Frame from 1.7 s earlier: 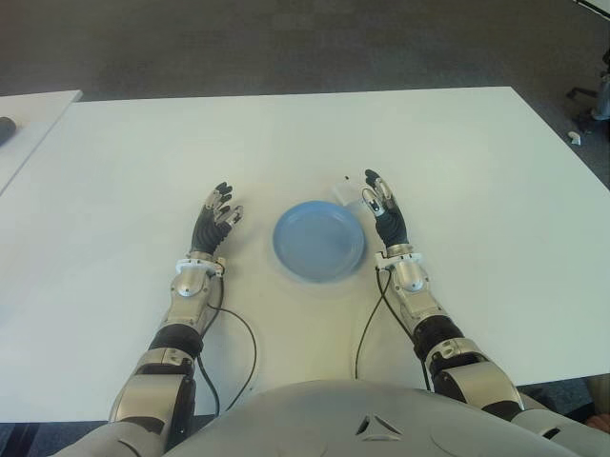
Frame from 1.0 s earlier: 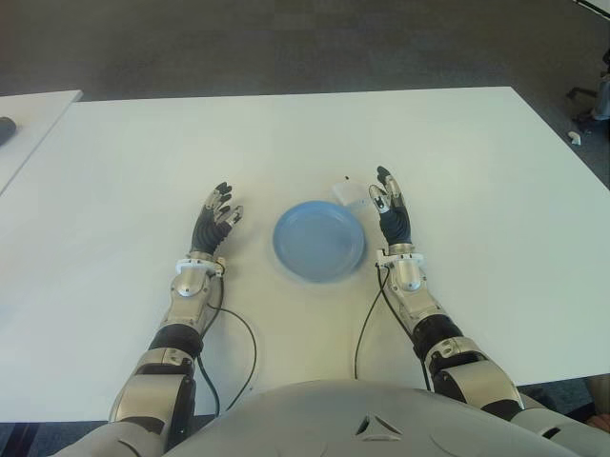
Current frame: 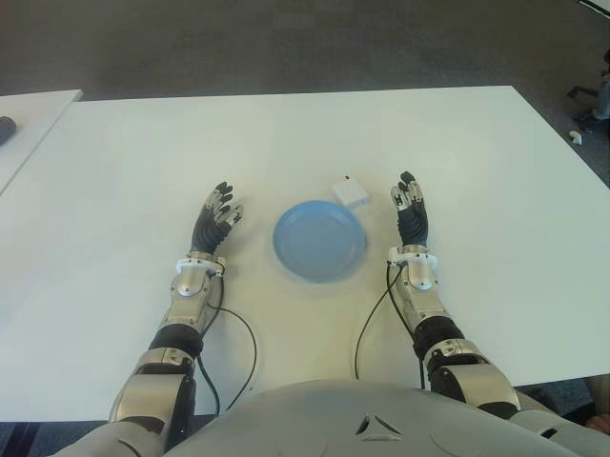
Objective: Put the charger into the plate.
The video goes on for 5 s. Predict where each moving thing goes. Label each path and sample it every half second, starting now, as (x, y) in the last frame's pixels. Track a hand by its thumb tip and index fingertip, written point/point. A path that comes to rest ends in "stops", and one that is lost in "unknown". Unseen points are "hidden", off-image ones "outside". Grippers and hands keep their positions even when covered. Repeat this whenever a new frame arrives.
right robot hand: (394, 189)/(404, 173) (393, 192)/(404, 177) (391, 191)/(403, 175) (384, 170)/(397, 153) (371, 162)/(383, 145) (346, 173)/(357, 157) (330, 183)/(340, 167) (326, 189)/(335, 172) (326, 190)/(335, 173) (327, 192)/(336, 174) (335, 195)/(342, 175)

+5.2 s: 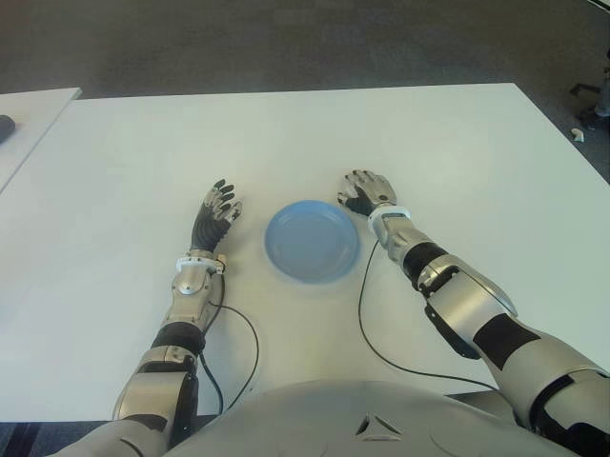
white charger: (361, 194) (376, 198) (378, 200) (379, 201) (379, 202) (379, 203) (379, 205) (377, 208) stops
right robot hand: (339, 196)/(346, 176) (356, 197)/(364, 176) (358, 199)/(365, 177) (358, 201)/(365, 178) (357, 199)/(367, 183) (357, 200)/(368, 187) (358, 201)/(367, 189) (356, 205)/(363, 186) (349, 203)/(357, 177) (338, 192)/(348, 158) (332, 186)/(342, 150)

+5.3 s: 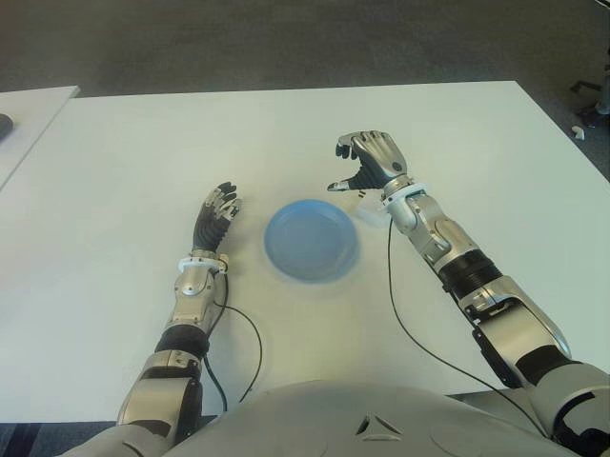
right robot hand: (329, 189)/(338, 153) (335, 192)/(345, 149) (351, 202)/(363, 165) (356, 206)/(371, 173) (361, 210)/(378, 180) (365, 214)/(384, 187) (362, 218)/(382, 190) (359, 222)/(380, 193) (357, 226)/(378, 195) (357, 229)/(376, 195) (356, 232)/(374, 195)

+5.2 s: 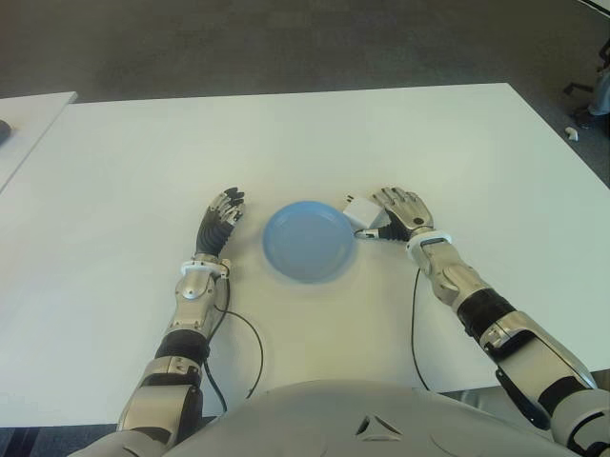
white charger: (363, 212) (363, 212) (363, 212) (363, 212) (363, 212) (363, 212) (363, 212) (363, 212) (363, 212) (365, 209) (375, 202)
right robot hand: (356, 233)/(374, 195) (356, 233)/(374, 195) (356, 233)/(377, 197) (356, 234)/(380, 202) (356, 234)/(380, 203) (356, 234)/(380, 204) (356, 234)/(380, 204) (356, 234)/(379, 204) (357, 233)/(380, 203) (360, 230)/(384, 200) (371, 223)/(394, 191)

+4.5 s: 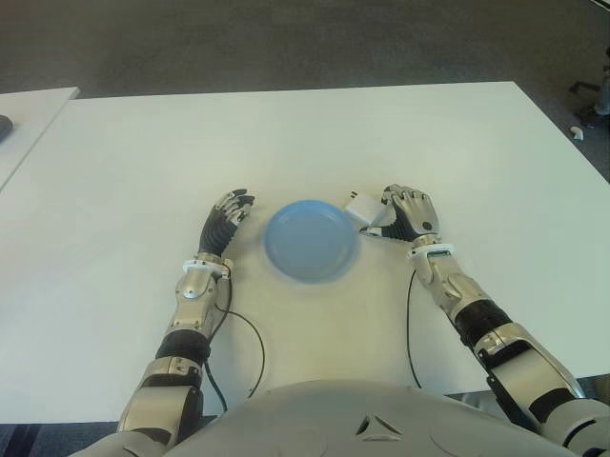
white charger: (365, 209) (375, 202) (385, 196) (392, 191) (404, 194) (414, 198) stops
right robot hand: (360, 230)/(384, 200) (371, 223)/(394, 191) (382, 217)/(404, 185) (386, 207)/(410, 176) (384, 191)/(408, 162) (376, 187)/(401, 156) (364, 188)/(389, 155) (362, 190)/(385, 157) (365, 198)/(384, 161) (370, 208)/(385, 166) (375, 215)/(386, 170)

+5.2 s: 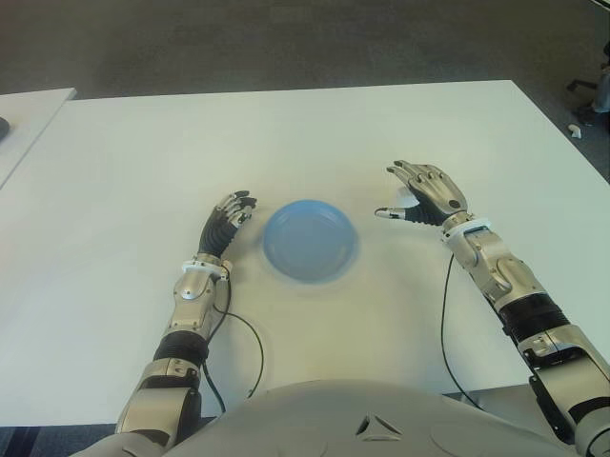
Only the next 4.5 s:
right robot hand: (376, 212)/(387, 169) (369, 197)/(393, 156) (363, 186)/(401, 148) (361, 177)/(407, 141) (361, 178)/(411, 148) (365, 181)/(418, 158) (377, 187)/(428, 166) (387, 195)/(438, 177) (390, 197)/(439, 182) (392, 193)/(442, 179)

